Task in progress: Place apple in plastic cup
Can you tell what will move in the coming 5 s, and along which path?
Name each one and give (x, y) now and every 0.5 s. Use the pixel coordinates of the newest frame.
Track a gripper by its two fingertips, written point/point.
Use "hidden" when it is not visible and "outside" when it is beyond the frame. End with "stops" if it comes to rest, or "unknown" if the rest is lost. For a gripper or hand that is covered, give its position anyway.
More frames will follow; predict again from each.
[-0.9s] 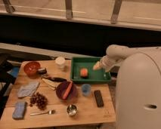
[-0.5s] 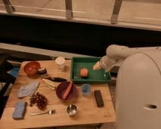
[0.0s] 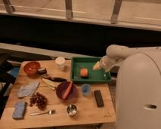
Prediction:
red-orange apple: (84, 73) (84, 73) (84, 73) (84, 73) (84, 73) (84, 73) (84, 73) (83, 73) (86, 72) (92, 72) (94, 75)
robot's right gripper: (95, 68)/(107, 70) (95, 68)/(107, 70) (95, 68)/(108, 70) (85, 68)/(97, 67) (83, 68)/(96, 67) (83, 70)/(94, 71) (81, 71)/(92, 72) (78, 72)/(89, 72) (84, 72)/(88, 72) (93, 69)/(94, 69) (94, 76)/(95, 75)

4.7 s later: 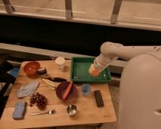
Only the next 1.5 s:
red-orange apple: (95, 72) (93, 77) (90, 81) (88, 86)
robot's right gripper: (95, 71)/(96, 71) (92, 78)/(93, 78) (87, 87)/(91, 85) (82, 87)/(94, 83)

